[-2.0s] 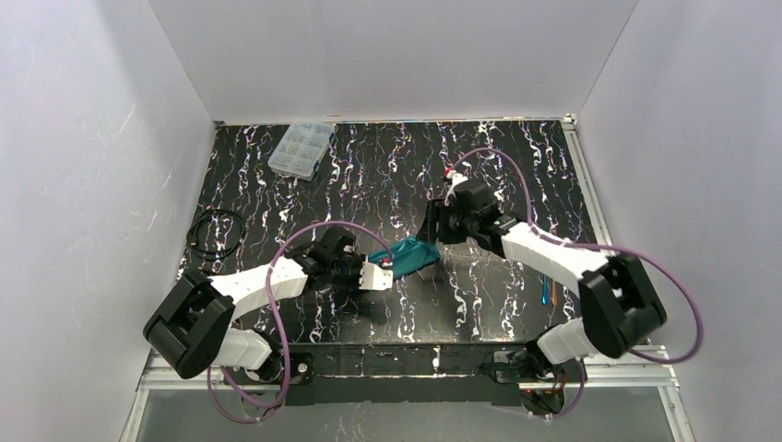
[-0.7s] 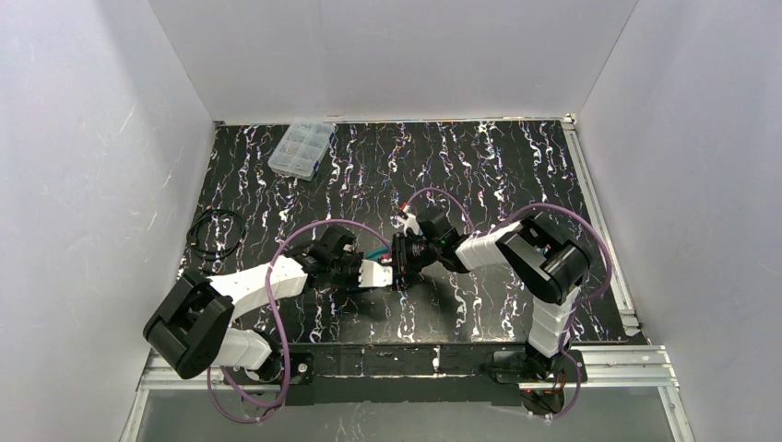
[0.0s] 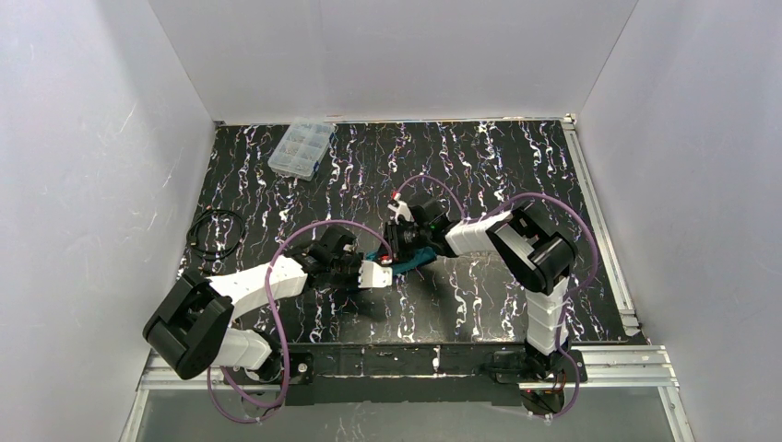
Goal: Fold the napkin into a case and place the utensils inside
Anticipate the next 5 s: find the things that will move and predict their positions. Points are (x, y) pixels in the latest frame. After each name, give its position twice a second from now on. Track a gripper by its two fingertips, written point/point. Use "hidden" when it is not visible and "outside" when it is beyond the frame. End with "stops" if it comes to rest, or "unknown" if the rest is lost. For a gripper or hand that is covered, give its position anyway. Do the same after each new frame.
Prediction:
robot's left gripper: (355, 278)/(355, 278) (357, 272)/(357, 272) (357, 273)/(357, 273) (358, 274)/(358, 274) (358, 274)/(358, 274) (360, 276)/(360, 276) (358, 286)/(358, 286) (358, 286)/(358, 286) (359, 286)/(359, 286) (350, 285)/(348, 295) (349, 281)/(344, 303)

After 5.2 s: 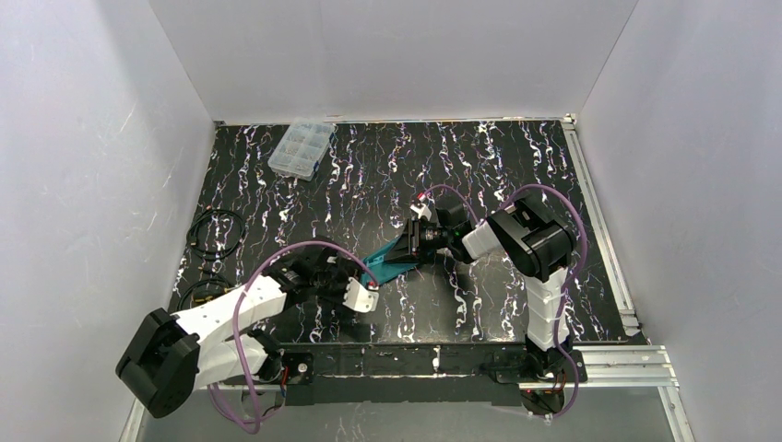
teal cloth napkin: (390, 264) (391, 263) (393, 263) (398, 261) (380, 266) (374, 271) (371, 274) (370, 277) (375, 281) (380, 285) (385, 287)
robot's left gripper: (353, 273)/(348, 296) (358, 278)/(354, 300) (363, 281)/(359, 300) (363, 283)/(363, 283) (338, 299)/(338, 299) (335, 302)/(335, 303) (333, 309)/(333, 309) (332, 307)/(332, 307) (342, 296)/(342, 296) (348, 288)/(348, 288) (348, 267)/(348, 267)
robot's right gripper: (385, 257)/(387, 259) (386, 256)/(389, 259) (388, 256)/(391, 259) (391, 253)/(400, 257) (424, 231)/(448, 213) (410, 278)/(417, 244) (397, 285)/(400, 255) (394, 273)/(394, 271) (397, 294)/(397, 293) (419, 291)/(422, 290) (407, 261)/(428, 250)

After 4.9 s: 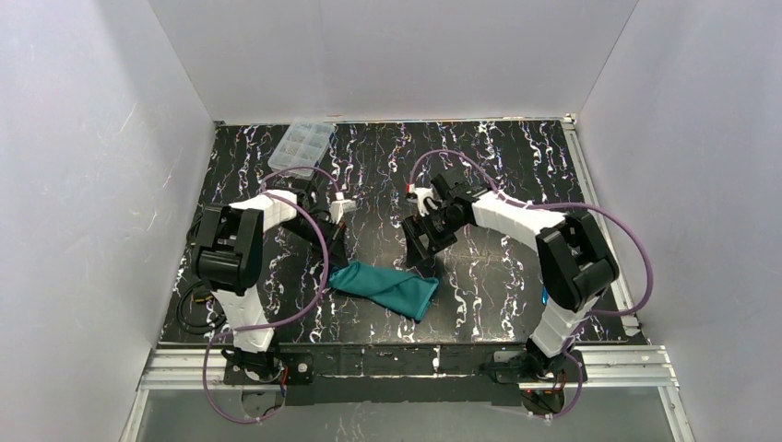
copper fork: hidden (553, 267) (553, 267) (553, 267) (553, 267) (553, 267) (553, 267) (549, 268) (534, 270) (523, 269) (517, 267)
blue fork: (544, 269) (544, 269) (544, 269) (544, 269) (544, 269) (544, 269) (544, 269) (540, 270) (530, 273) (519, 273) (512, 271)
robot's left gripper: (349, 270)/(349, 270) (344, 266)/(349, 266) (317, 244)/(338, 247) (336, 233)/(355, 246) (303, 198)/(323, 198) (303, 201)/(323, 201) (302, 205)/(322, 205) stops
robot's right gripper: (407, 264)/(428, 254) (393, 262)/(414, 252) (391, 275)/(413, 271) (414, 214)/(438, 217) (520, 190)/(551, 209) (531, 236)/(559, 254) (530, 237)/(558, 257) (531, 235)/(558, 255) (526, 234)/(550, 255) (486, 238)/(506, 255) (480, 229)/(512, 239)

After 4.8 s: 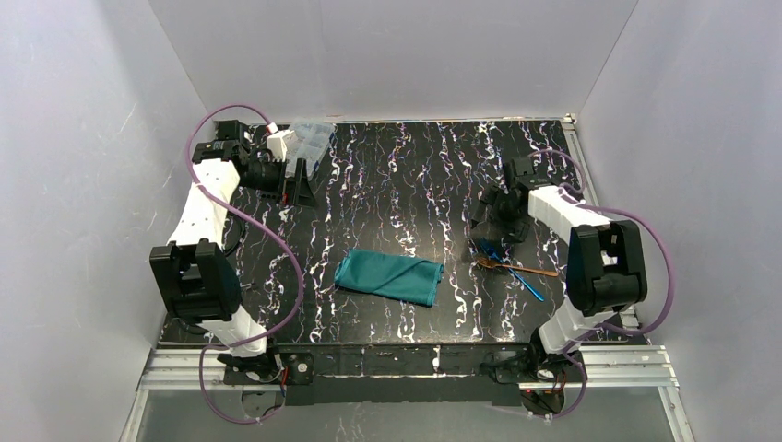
copper fork: (517, 267) (517, 267) (517, 267) (516, 267) (514, 267) (511, 265) hidden (393, 208) (371, 206) (345, 204) (315, 201)
robot's left gripper: (296, 205)/(319, 205) (294, 207)/(317, 208) (292, 203)/(315, 205) (290, 203)/(313, 205) (288, 203)/(312, 205) (287, 202)/(312, 204) (299, 201)/(320, 204) (337, 201)/(339, 237) (333, 222)/(332, 257) (327, 243)/(327, 243) (311, 199)/(311, 199)
robot's right gripper: (474, 226)/(503, 240) (484, 247)/(518, 250) (468, 264)/(502, 265) (469, 263)/(491, 263) (479, 263)/(488, 262) (488, 253)/(489, 253) (461, 218)/(461, 218) (387, 203)/(388, 203) (341, 219)/(341, 219) (338, 227)/(343, 214) (345, 206)/(371, 194)

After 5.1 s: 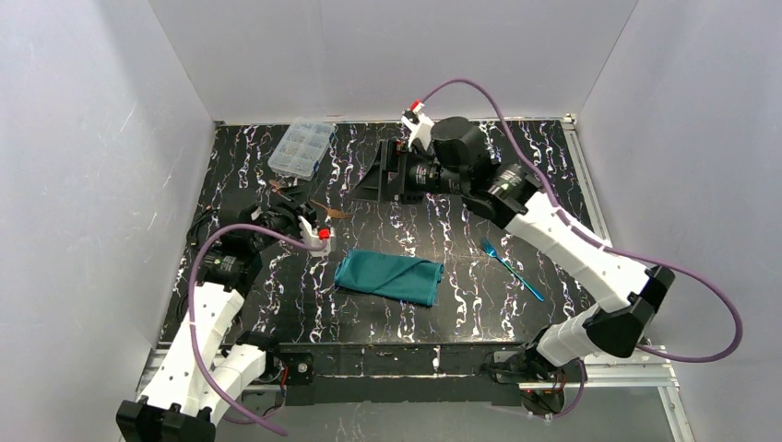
copper fork: (307, 200) (302, 176) (302, 176) (303, 177) (367, 181) (421, 265) (434, 294) (434, 298) (428, 293) (425, 290) (423, 287)
robot's left gripper: (311, 186)/(311, 186) (305, 155)/(305, 155) (303, 152)/(303, 152) (304, 154)/(304, 155) (302, 171)/(309, 205) (320, 244)/(333, 262) (334, 269)/(346, 276) (338, 271)/(346, 275) stops
robot's right gripper: (349, 194)/(375, 196) (336, 191)/(346, 201) (330, 190)/(333, 195) (333, 199)/(333, 199) (392, 201)/(392, 201) (450, 273)/(450, 273) (467, 307)/(467, 307) (459, 304)/(459, 304) (453, 302)/(453, 302) (446, 298)/(446, 298) (440, 296)/(440, 296)

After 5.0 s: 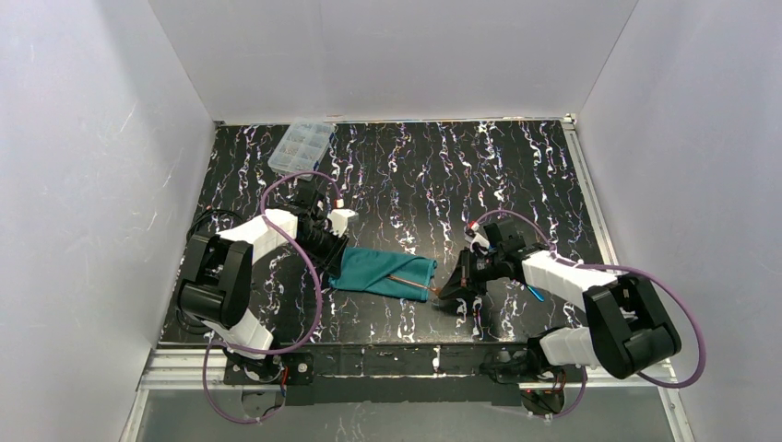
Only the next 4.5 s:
copper fork: (423, 287) (414, 284) (402, 279) (390, 276) stops
blue fork: (512, 271) (512, 271) (512, 271) (512, 271) (512, 271) (512, 271) (512, 271) (513, 272) (500, 260) (472, 237)
robot's left gripper: (337, 275)/(340, 277) (336, 276)/(339, 278) (336, 277)/(338, 279) (335, 279)/(337, 280) (334, 280)/(336, 282) (329, 270)/(339, 276) (300, 239)/(326, 250) (284, 224)/(312, 233) (282, 223)/(310, 232) (287, 218)/(313, 227)
robot's right gripper: (440, 296)/(440, 296) (427, 292)/(427, 292) (418, 288)/(418, 288) (407, 287)/(408, 287) (401, 267)/(424, 271) (440, 251)/(475, 251) (473, 239)/(502, 236) (476, 244)/(498, 242) (490, 240)/(491, 240) (473, 220)/(473, 220)

